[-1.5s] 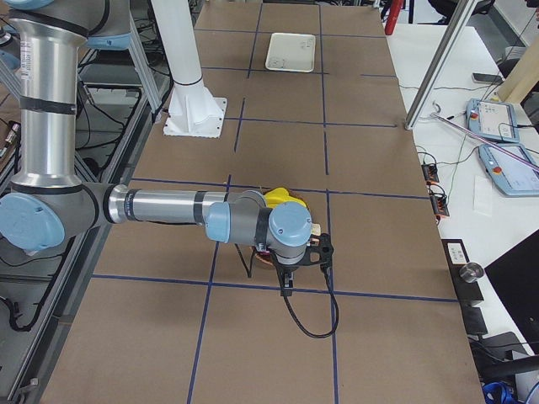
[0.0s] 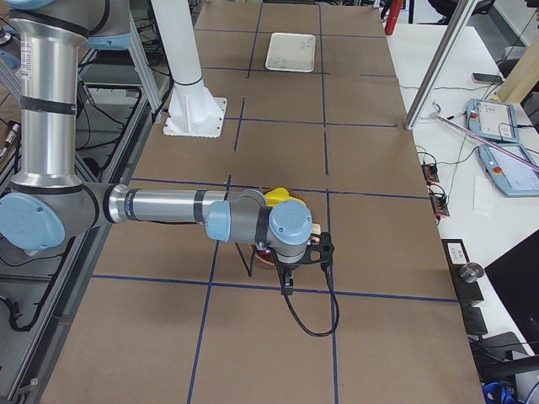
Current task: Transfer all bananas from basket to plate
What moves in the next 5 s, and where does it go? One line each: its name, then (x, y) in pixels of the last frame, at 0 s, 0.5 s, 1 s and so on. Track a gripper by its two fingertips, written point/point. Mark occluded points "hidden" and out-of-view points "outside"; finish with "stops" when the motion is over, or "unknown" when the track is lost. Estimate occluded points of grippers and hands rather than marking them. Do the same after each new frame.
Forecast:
robot's right gripper: (286, 255)/(286, 286) (286, 253)/(287, 284) (288, 247)/(289, 279) (291, 240)/(293, 271) (289, 231)/(291, 262) (292, 225)/(293, 255) (289, 217)/(290, 245) (282, 213)/(282, 239) (276, 216)/(276, 240) (272, 221)/(272, 243) (272, 223)/(271, 243)

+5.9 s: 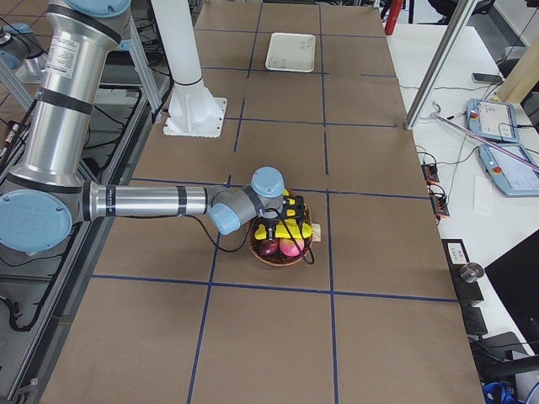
yellow banana: (284, 230) (289, 229) (301, 215) (330, 173) (334, 134) (324, 96) (313, 84) (302, 73) (296, 66) stops
robot's left gripper: outside outside outside outside (312, 1)/(313, 6) (320, 26)/(322, 28) (320, 43)/(325, 41) (312, 53)/(318, 47) (302, 62)/(308, 54) (294, 69)/(300, 62) (292, 70)/(297, 64)
robot's right gripper: (271, 226)/(271, 237) (276, 224)/(276, 234) (286, 219)/(285, 230) (317, 178)/(317, 189) (327, 118)/(326, 127) (307, 91)/(307, 100) (289, 72)/(290, 81) (282, 65)/(283, 73) (280, 64)/(280, 72) stops

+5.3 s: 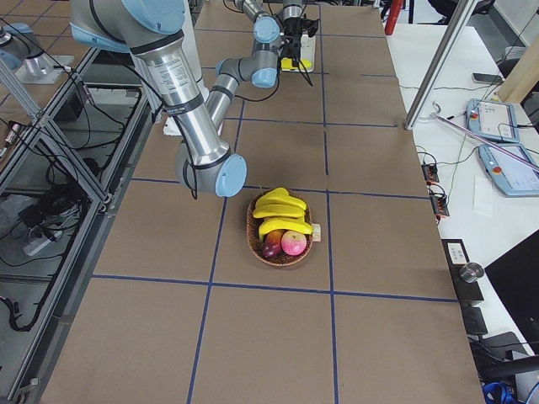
yellow banana: (295, 64) (301, 59) (307, 53) (307, 46) (299, 36) (297, 34) (296, 37) stops
robot's left gripper: (293, 71)/(295, 68) (296, 70)/(298, 67) (310, 66)/(313, 65) (312, 45)/(314, 46) (302, 36)/(304, 37) (300, 35)/(302, 37) (301, 35)/(303, 38) (300, 31)/(305, 35) (303, 26)/(308, 29) stops
robot's right gripper: (279, 61)/(279, 69) (279, 51)/(279, 72) (284, 50)/(284, 72) (289, 56)/(288, 78) (290, 59)/(289, 81) (291, 61)/(290, 82) (292, 63)/(290, 85) (297, 81)/(295, 103) (292, 120)/(291, 142) (278, 152)/(280, 174) (274, 173)/(277, 195)

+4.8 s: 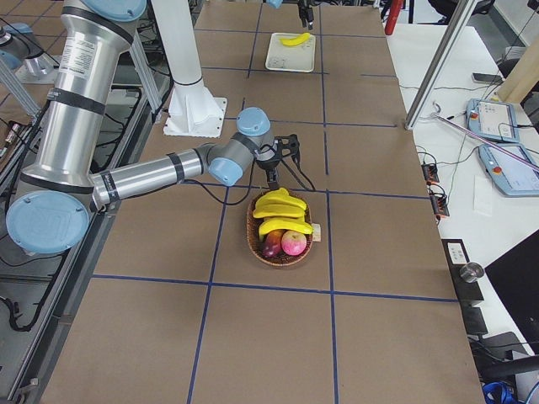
yellow banana: (279, 211) (279, 211) (279, 211) (279, 211) (279, 211) (279, 211) (279, 210) (279, 210) (290, 184) (301, 158) (308, 131)
robot's right gripper: (274, 164)/(277, 187) (274, 181)/(276, 202) (270, 192)/(271, 212) (271, 199)/(271, 217) (271, 202)/(272, 216) (275, 203)/(275, 217) (275, 204)/(275, 216) (275, 203)/(276, 213) (285, 195)/(284, 206) (293, 173)/(293, 184) (304, 123)/(305, 133)

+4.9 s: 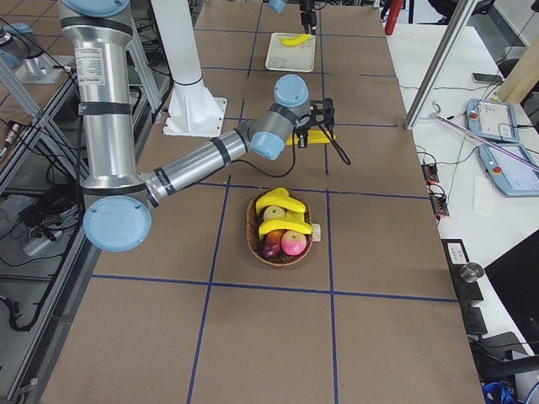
yellow banana: (310, 138) (298, 104) (289, 79) (284, 74) (283, 73) (282, 73) (283, 71) (292, 64) (299, 54) (292, 46) (291, 46)
robot's left gripper: (307, 35)/(313, 36) (310, 49)/(318, 47) (301, 59)/(310, 54) (289, 72)/(297, 65) (283, 77)/(291, 71) (281, 80)/(286, 76) (281, 78)/(284, 76) (294, 71)/(297, 70) (304, 56)/(306, 57) (297, 45)/(299, 47) (296, 44)/(298, 47)
robot's right gripper: (304, 132)/(305, 143) (293, 91)/(293, 100) (278, 74)/(278, 83) (274, 70)/(275, 78) (272, 69)/(273, 78) (272, 69)/(273, 77) (271, 63)/(273, 81) (271, 63)/(273, 85) (273, 70)/(274, 92) (276, 74)/(278, 96) (278, 77)/(279, 98)

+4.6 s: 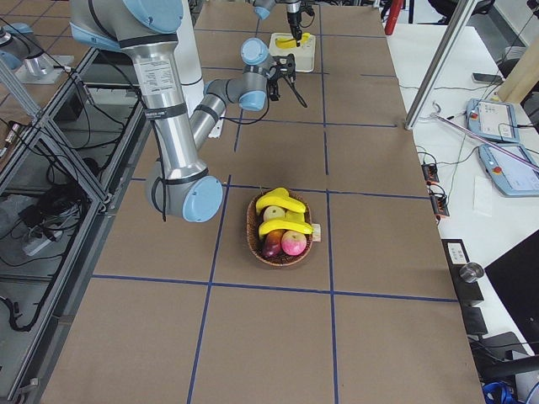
robot's left gripper: (296, 45)/(298, 47) (296, 43)/(298, 47) (295, 39)/(299, 45) (297, 31)/(301, 35) stops
robot's right gripper: (277, 74)/(278, 96) (279, 78)/(280, 99) (285, 90)/(285, 112) (286, 128)/(284, 150) (277, 163)/(276, 183) (272, 182)/(272, 200) (268, 189)/(268, 206) (268, 193)/(269, 208) (270, 196)/(271, 208) (271, 198)/(272, 206) (274, 196)/(274, 205)

